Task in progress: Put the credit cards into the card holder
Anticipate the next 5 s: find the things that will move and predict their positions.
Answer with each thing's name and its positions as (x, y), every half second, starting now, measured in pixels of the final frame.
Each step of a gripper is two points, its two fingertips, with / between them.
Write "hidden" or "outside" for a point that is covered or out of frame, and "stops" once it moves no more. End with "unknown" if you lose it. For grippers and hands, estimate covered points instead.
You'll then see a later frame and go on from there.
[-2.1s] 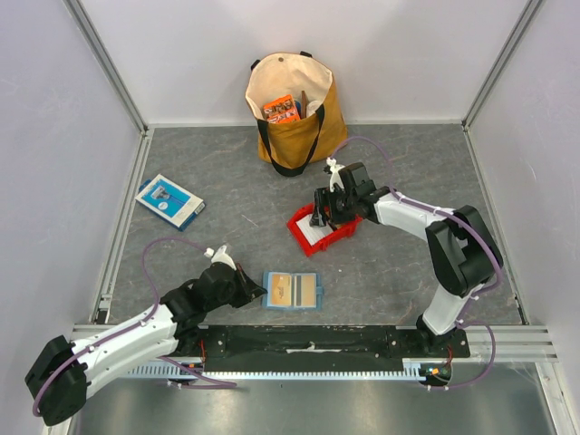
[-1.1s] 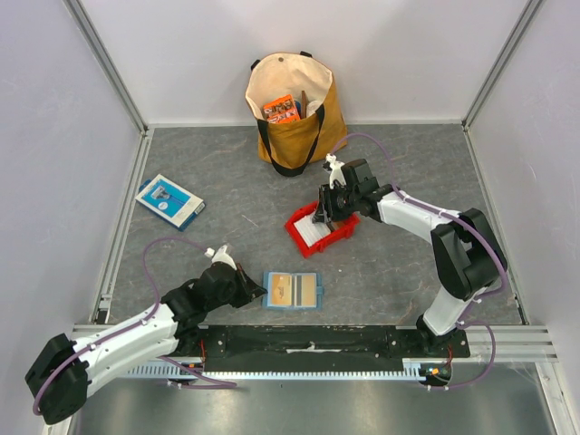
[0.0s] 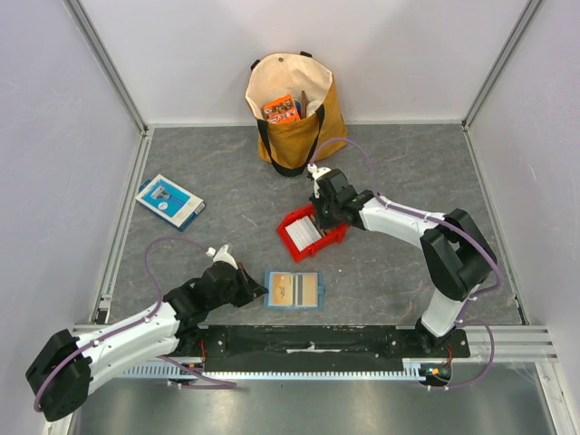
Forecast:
robot's right gripper: (318, 223)/(318, 223) (319, 224)/(319, 224) (317, 216)/(317, 216) (327, 214)/(327, 214) (328, 211)/(328, 211) (319, 215)/(319, 215) (303, 251)/(303, 251) (287, 271)/(287, 271) (283, 275)/(283, 275) stops

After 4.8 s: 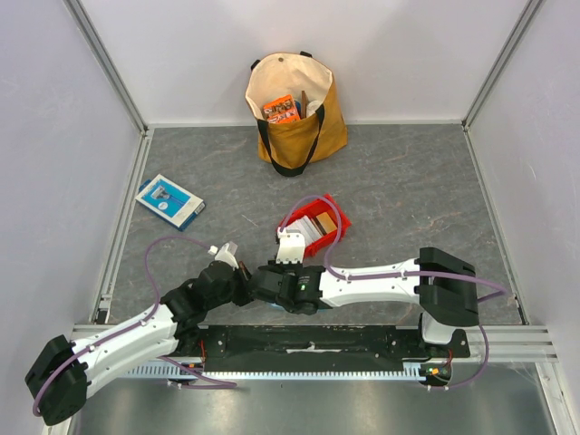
robot's right gripper: (278, 275)/(278, 275) (279, 273)/(279, 273) (281, 274)/(281, 274) (281, 273)/(281, 273) (282, 273)/(282, 273) (279, 274)/(279, 274) (287, 277)/(287, 277) (300, 274)/(300, 274) (313, 280)/(313, 280) (301, 286)/(301, 286) (299, 286)/(299, 286)

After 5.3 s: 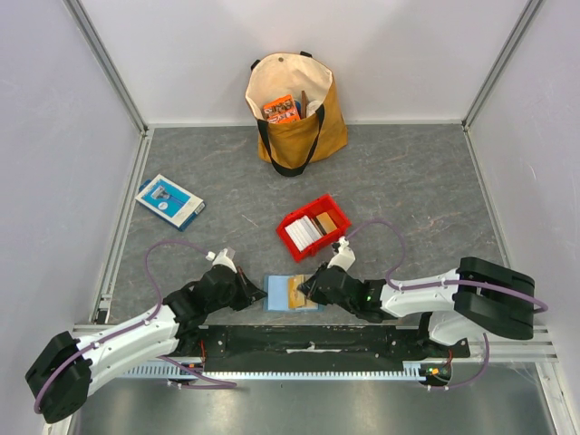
gold credit card: (296, 292) (291, 291) (285, 291) stops
robot's right gripper: (300, 287)/(300, 287) (296, 287)/(296, 287) (288, 288)/(288, 288) (290, 286)/(303, 288) (283, 288)/(290, 288) (280, 280)/(294, 279) (298, 208)/(322, 205) (295, 223)/(317, 219) (296, 223)/(312, 221) (298, 221)/(317, 219) (298, 226)/(313, 224)

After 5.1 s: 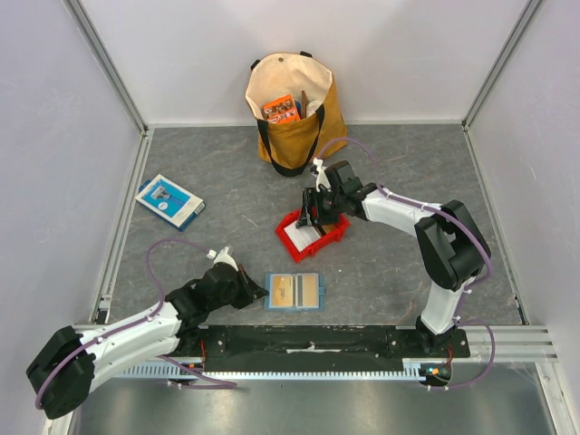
gold credit card: (317, 227) (314, 228) (311, 229) (312, 228) (313, 227) (314, 216) (286, 280) (283, 281) (281, 281) (285, 283) hidden
robot's right gripper: (298, 226)/(312, 225) (302, 226)/(308, 225) (305, 224)/(307, 224) (312, 226)/(312, 226) (313, 229)/(313, 229) (313, 210)/(313, 210) (282, 282)/(282, 282) (279, 277)/(279, 277) (278, 277)/(278, 277) (288, 277)/(288, 277) (298, 272)/(298, 272)

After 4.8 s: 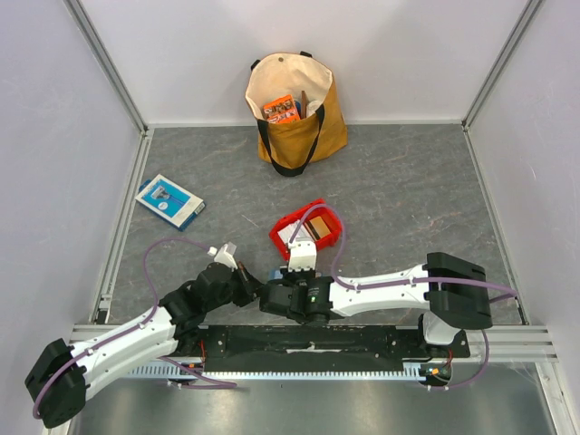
gold credit card: hidden hidden (305, 287) (302, 289) (299, 291) (296, 290) (293, 289) (292, 290) (289, 291) (284, 291) (280, 291)
robot's right gripper: (294, 274)/(294, 274) (314, 270)/(314, 270) (312, 280)/(312, 280) (300, 289)/(300, 289) (297, 287)/(297, 287) (295, 289)/(295, 289) (295, 283)/(295, 283) (287, 288)/(288, 288) (286, 281)/(302, 284) (278, 288)/(293, 289) (282, 292)/(290, 292)

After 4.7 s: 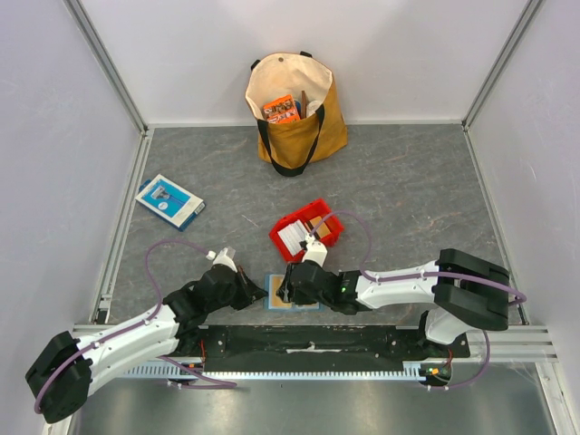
robot's left gripper: (267, 293)/(267, 293) (266, 293)/(266, 293) (266, 293)/(266, 293) (266, 293)/(266, 293) (265, 294)/(265, 294) (262, 283)/(262, 283) stops
robot's right gripper: (278, 292)/(291, 292) (283, 292)/(289, 292) (280, 280)/(290, 281) (279, 290)/(291, 291) (282, 291)/(287, 291) (291, 271)/(306, 264) (316, 293)/(328, 277) (311, 307)/(318, 289) (308, 308)/(314, 292) stops

